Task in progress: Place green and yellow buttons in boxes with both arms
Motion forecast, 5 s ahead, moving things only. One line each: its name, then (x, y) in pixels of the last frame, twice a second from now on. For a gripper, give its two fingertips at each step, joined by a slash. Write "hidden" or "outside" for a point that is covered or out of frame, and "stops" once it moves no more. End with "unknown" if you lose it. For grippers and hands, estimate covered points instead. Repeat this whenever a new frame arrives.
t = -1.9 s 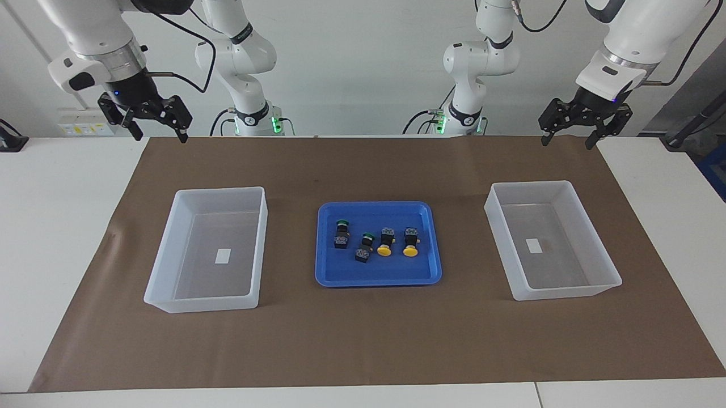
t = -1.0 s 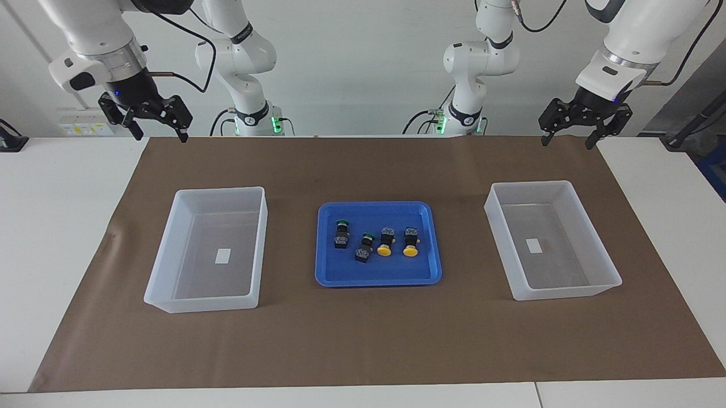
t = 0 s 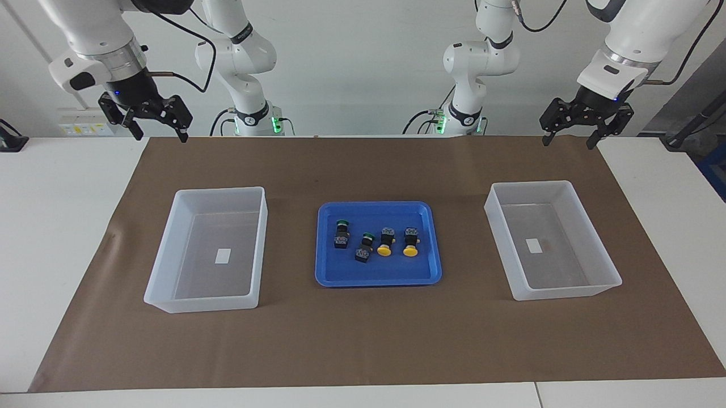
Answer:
robot's left gripper: (548, 142)/(589, 144) (544, 141)/(585, 144) (541, 141)/(582, 143) (531, 143)/(572, 147) (466, 171)/(503, 177) (423, 203)/(457, 209) (405, 219)/(436, 225) (388, 237)/(417, 243) (390, 238)/(419, 244) (400, 244)/(430, 249) (403, 248)/(419, 250)

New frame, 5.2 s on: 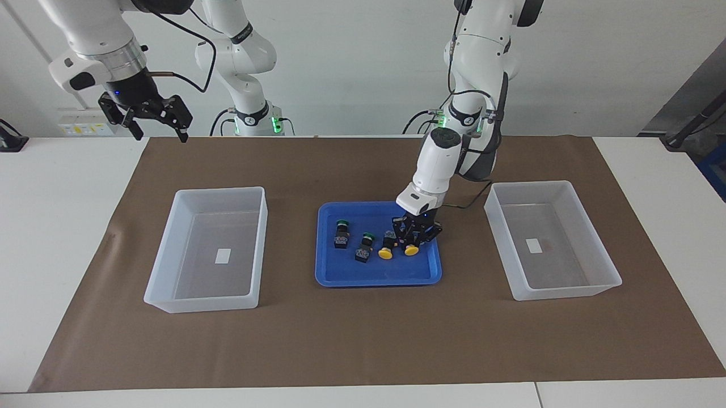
green push button: (341, 235) (341, 235) (341, 235) (341, 235) (341, 235) (341, 235) (341, 235) (340, 233) (325, 228) (266, 224) (207, 241)
yellow push button: (413, 241) (461, 233) (527, 230) (567, 233) (562, 237) (548, 245) (543, 249) stops
robot's left gripper: (405, 249)/(416, 249) (451, 239)/(463, 240) (518, 235)/(531, 235) (558, 237)/(572, 238) (549, 241)/(561, 243) (542, 249)/(554, 250) (545, 247)/(579, 252) (530, 241)/(566, 245) (447, 240)/(480, 246) (393, 231)/(423, 240) (384, 237)/(402, 243)
robot's right gripper: (141, 137)/(183, 139) (155, 143)/(195, 145) (230, 187)/(269, 188) (308, 231)/(344, 232) (325, 237)/(357, 236) (324, 233)/(351, 232) (332, 234)/(354, 233) (337, 234)/(348, 233) (304, 214)/(317, 215) (198, 225)/(212, 225) (188, 248)/(201, 248)

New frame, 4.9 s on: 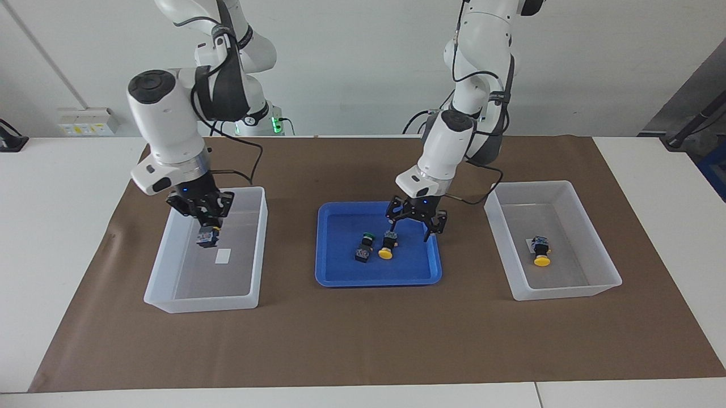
green push button: (209, 233) (202, 261) (214, 263) stops
green push button: (365, 247) (365, 247) (365, 247) (365, 247) (365, 247) (365, 247) (365, 247) (364, 247) (351, 244) (301, 231) (229, 237)
yellow push button: (388, 245) (391, 247) (465, 242) (499, 239) (558, 240) (555, 235) (543, 233) (536, 237) (527, 245) stops
robot's left gripper: (381, 235)/(406, 243) (393, 241)/(406, 245) (463, 232)/(477, 234) (523, 231)/(538, 232) (557, 230)/(571, 231) (553, 228)/(567, 229) (536, 221)/(548, 220) (525, 232)/(538, 231) (523, 234)/(538, 233) (530, 225)/(561, 224) (542, 203)/(578, 203)
robot's right gripper: (181, 239)/(194, 240) (200, 257)/(212, 257) (205, 255)/(224, 256) (203, 247)/(238, 249) (277, 231)/(309, 240) (336, 238)/(365, 250) (349, 240)/(378, 249) (358, 245)/(371, 248) (349, 240)/(362, 245) (280, 224)/(295, 227) (220, 232)/(236, 232)

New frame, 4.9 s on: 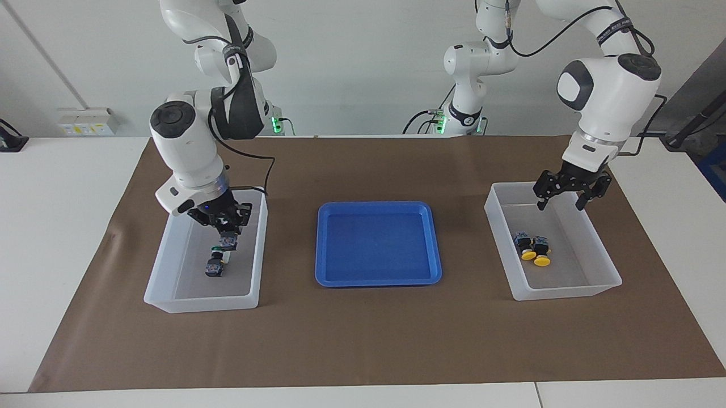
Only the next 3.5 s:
robot's left gripper: (543, 206)/(579, 206) (537, 182)/(577, 183) (550, 178)/(592, 180) (549, 179)/(591, 180) (551, 176)/(593, 177) (558, 175)/(599, 175) (563, 165)/(603, 165) (541, 154)/(582, 156)
robot's right gripper: (222, 231)/(238, 231) (225, 238)/(239, 237) (216, 238)/(243, 236) (196, 228)/(233, 227) (163, 184)/(204, 185) (140, 151)/(181, 154) stops

